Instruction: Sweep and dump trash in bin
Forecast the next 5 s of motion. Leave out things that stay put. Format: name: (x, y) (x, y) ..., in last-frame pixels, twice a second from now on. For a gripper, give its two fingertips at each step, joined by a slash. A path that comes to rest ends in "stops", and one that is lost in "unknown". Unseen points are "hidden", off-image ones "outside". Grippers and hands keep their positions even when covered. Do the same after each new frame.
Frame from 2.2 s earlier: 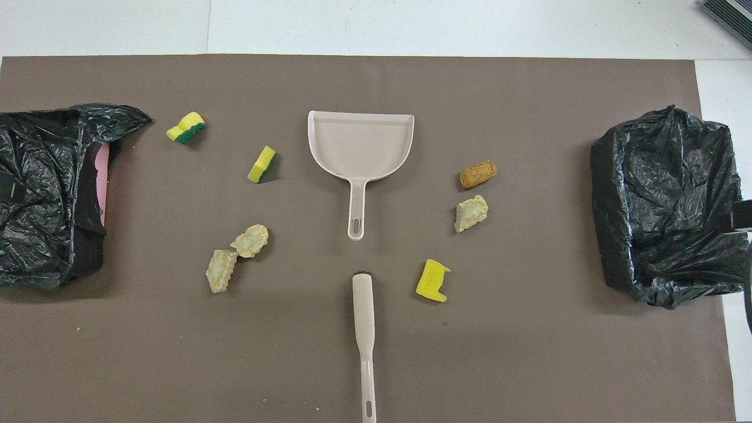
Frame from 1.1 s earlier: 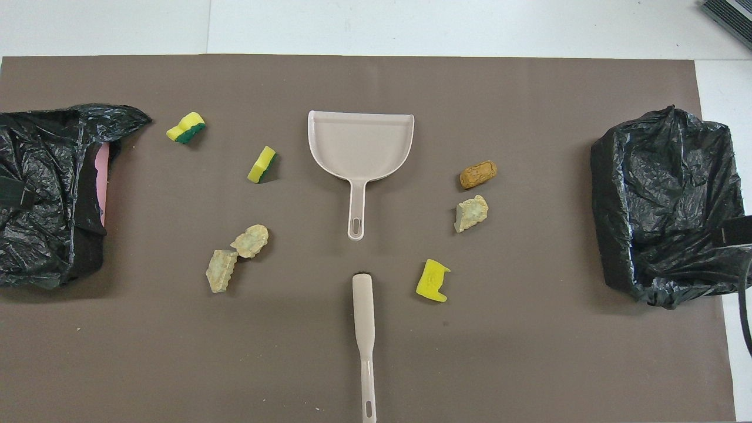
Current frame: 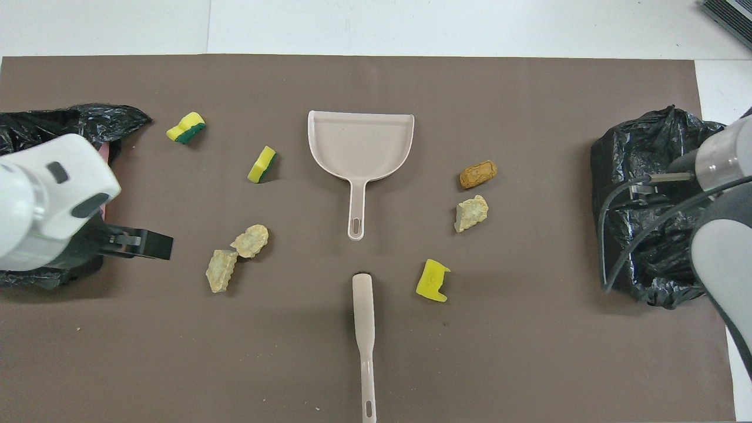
beige dustpan: (360, 157) (360, 157) (360, 157) (360, 157) (360, 157) (359, 157) (357, 159) (371, 133) (381, 153) (374, 186) (359, 214)
beige hand brush: (365, 345) (365, 345) (365, 345) (365, 345) (365, 345) (365, 345) (357, 334) (300, 313) (228, 316) (207, 314) (214, 305)
robot's left gripper: (159, 249)/(93, 242) (288, 309)/(233, 305) (360, 361)/(311, 356) (394, 386)/(348, 381) (398, 384)/(353, 382) (379, 387)/(357, 386) (365, 381)/(352, 381) (319, 363)/(305, 364) (236, 359)/(221, 363) (205, 368)/(191, 376) (226, 349)/(214, 356)
robot's right gripper: (666, 206)/(606, 206) (592, 177)/(535, 172) (488, 166)/(437, 157) (414, 173)/(368, 164) (384, 185)/(339, 180) (380, 199)/(337, 198) (366, 202)/(351, 202) (405, 172)/(391, 178) (453, 171)/(446, 185) (428, 206)/(424, 221) (421, 223)/(417, 238)

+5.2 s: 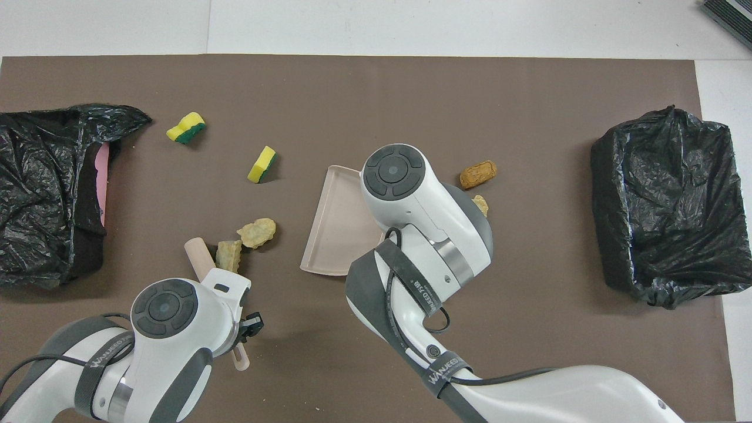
beige hand brush: (216, 301) (255, 280) (301, 269) (301, 263) (218, 210) (149, 161) (127, 139) (144, 158) (189, 182) (249, 212) (275, 236)
yellow-green notched sponge piece: (186, 127) (186, 127) (186, 127) (186, 127) (186, 127) (186, 127) (186, 127) (187, 129) (232, 150) (289, 181) (317, 201)
yellow-green sponge wedge: (262, 163) (262, 163) (262, 163) (262, 163) (262, 163) (262, 163) (262, 163) (262, 163) (262, 163) (305, 188) (332, 203)
angular pale bread chunk: (228, 258) (277, 232) (330, 227) (347, 233) (339, 233) (335, 233) (336, 233) (335, 232) (335, 231) (334, 229) (341, 237)
rounded pale bread chunk: (256, 233) (300, 210) (341, 193) (343, 192) (343, 192) (343, 192) (342, 191) (343, 190) (344, 188) (345, 188) hidden
robot's left gripper: (242, 336)/(229, 341) (268, 320)/(255, 321) (310, 311)/(298, 311) (303, 310)/(290, 307) (221, 266)/(207, 264) (128, 202)/(114, 199) (118, 179)/(105, 176) (131, 201)/(119, 196) (167, 222)/(157, 216) (233, 253)/(222, 247) (277, 276)/(266, 271)

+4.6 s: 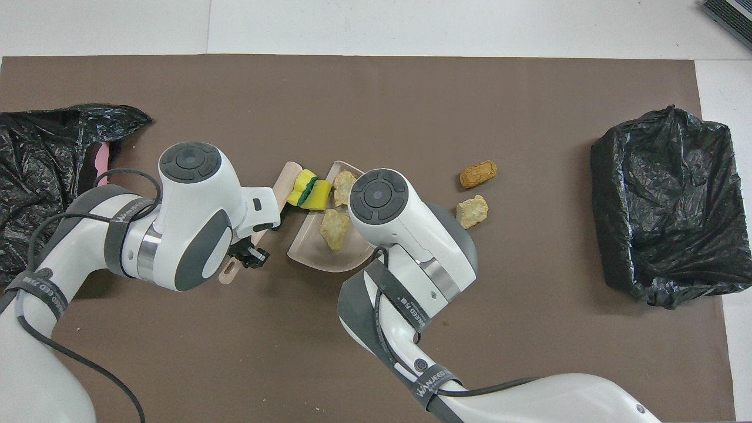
beige dustpan: (345, 222) (345, 222) (347, 221) (351, 219) (353, 217) (353, 215) (353, 215) (349, 221) (374, 199) (445, 167) (575, 167)
beige hand brush: (263, 220) (278, 241) (278, 262) (263, 263) (279, 268) (303, 301) (289, 332) (268, 328) (278, 325) (310, 353) (342, 392)
yellow-green notched sponge piece: (302, 188) (321, 205) (319, 218) (302, 213) (318, 217) (345, 243) (341, 243) (337, 249) (359, 230) (425, 202) (563, 208)
yellow-green sponge wedge: (317, 195) (336, 205) (333, 214) (318, 214) (319, 213) (313, 212) (311, 211) (307, 217) (327, 195) (390, 164) (526, 170)
angular pale bread chunk: (334, 229) (342, 239) (348, 242) (352, 238) (355, 236) (362, 238) (363, 240) (362, 245) (386, 225) (449, 196) (579, 195)
rounded pale bread chunk: (345, 188) hidden hidden (369, 192) (370, 191) (372, 190) (372, 190) (370, 195) (398, 173) (465, 142) (588, 143)
robot's left gripper: (246, 260)/(235, 254) (275, 280)/(264, 275) (273, 313)/(259, 310) (259, 308)/(245, 306) (267, 313)/(252, 310) (301, 350)/(288, 346) (276, 388)/(262, 384) (261, 387)/(246, 384) (279, 371)/(264, 371) (317, 402)/(303, 402) outside
robot's right gripper: (408, 241)/(401, 254) (408, 241)/(402, 254) (408, 241)/(402, 254) (416, 236)/(409, 249) (420, 236)/(413, 249) (423, 236)/(417, 249) (423, 236)/(417, 249) (421, 243)/(415, 257) (442, 227)/(436, 241) (521, 196)/(514, 211) (653, 199)/(649, 216)

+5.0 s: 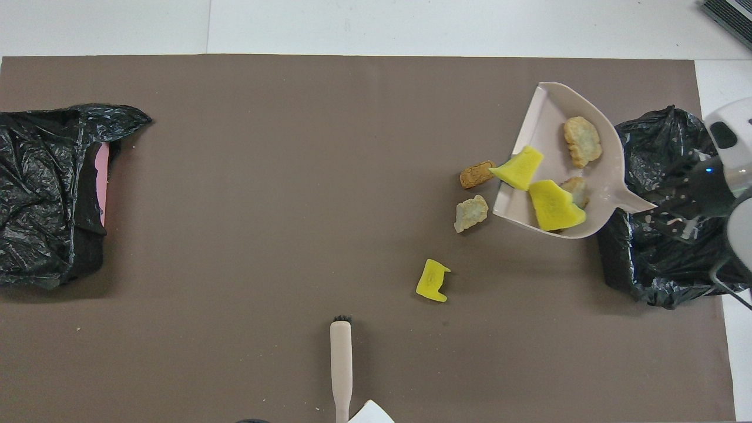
beige dustpan: (568, 166) (727, 206) (751, 213) (748, 200) (732, 191) (742, 179) (722, 176) (642, 177) (553, 157) (482, 149) (413, 142)
yellow-green notched sponge piece: (556, 206) (717, 253) hidden (733, 235) (670, 266) (666, 266) (666, 266) (666, 266) hidden (666, 266) (666, 266)
yellow-green sponge wedge: (518, 168) (696, 212) (745, 221) (718, 207) (671, 203) (670, 196) (672, 195) hidden (672, 195) stops
angular pale bread chunk: (572, 194) (731, 231) hidden hidden (695, 225) (678, 252) (678, 253) (678, 253) hidden (678, 253) (678, 253)
rounded pale bread chunk: (582, 141) (734, 181) hidden (740, 160) (695, 163) (717, 160) (636, 174) (464, 202) (410, 205) (409, 202) hidden
robot's left gripper: outside outside outside (368, 363)/(321, 366) (274, 260)/(220, 260) (166, 198)/(96, 195) (101, 187)/(27, 180) (82, 193)/(7, 182) (46, 202)/outside (50, 206)/outside (53, 208)/outside
robot's right gripper: (647, 198)/(642, 215) outside outside outside outside outside outside outside (613, 225)/(596, 237) (505, 221)/(487, 225) (426, 197)/(410, 196)

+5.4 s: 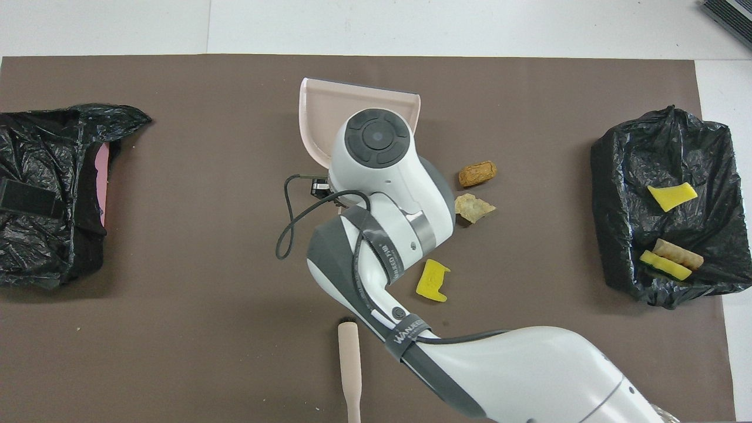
beige dustpan: (356, 136) (336, 145) (323, 154) (322, 157) (322, 157) (322, 157) (322, 157) (322, 157) (322, 157) (321, 157) (315, 177)
beige hand brush: (351, 389) (351, 389) (351, 389) (351, 389) (351, 389) (351, 389) (351, 389) (351, 389) (356, 378) (421, 345) (497, 277)
robot's left gripper: (52, 209)/outside (53, 229)/outside (54, 231)/outside (55, 219)/outside (92, 183)/(21, 173) (225, 162)/(170, 153) (309, 186)/(261, 179) (335, 199)/(291, 196) (338, 206)/(296, 202) (322, 204)/(308, 202) (290, 222)/(276, 216)
robot's right gripper: (354, 201)/(338, 199) (329, 208)/(315, 206) (327, 216)/(306, 214) (343, 208)/(297, 203) (360, 293)/(309, 293) (382, 402)/(333, 408) outside outside outside (421, 405)/(406, 405) (534, 315)/(520, 318)

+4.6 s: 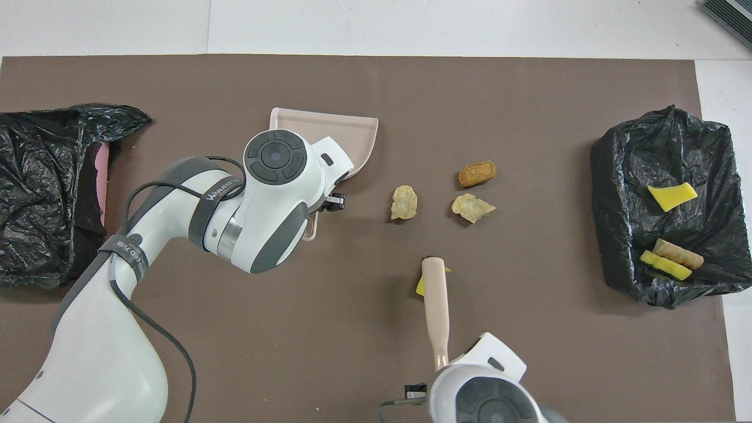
beige dustpan: (321, 157) (314, 183) (311, 218) (307, 240) (309, 251) (316, 256) (317, 251) stops
beige hand brush: (439, 337) (513, 259) (541, 204) (520, 198) (441, 223) (383, 251) (378, 268) (432, 263) (423, 263) (362, 276) (421, 284)
rounded pale bread chunk: (404, 202) (404, 202) (404, 202) (404, 202) (379, 215) (340, 226) (324, 224) (322, 221) (316, 226) (306, 235) (307, 235)
pale bread chunk: (472, 208) (472, 208) (472, 208) (472, 208) (423, 226) (373, 259) (360, 257) (362, 249) (351, 253) (328, 264) (343, 257)
brown bread nugget: (477, 174) (477, 174) (477, 174) (470, 175) (402, 191) (350, 202) (339, 204) (351, 208) (341, 212) (316, 217) (321, 214)
robot's left gripper: (319, 205)/(305, 203) (277, 229)/(264, 221) (259, 254)/(250, 241) (241, 271)/(235, 256) (246, 277)/(242, 262) (253, 282)/(250, 267) (253, 275)/(250, 260) stops
robot's right gripper: (449, 389)/(435, 389) (551, 297)/(537, 300) (565, 227)/(552, 232) (561, 221)/(549, 226) (457, 254)/(446, 259) (390, 288)/(379, 292) (387, 306)/(376, 309) (462, 320)/(449, 325) (448, 271)/(437, 275) (375, 315)/(363, 319) (453, 349)/(439, 349)

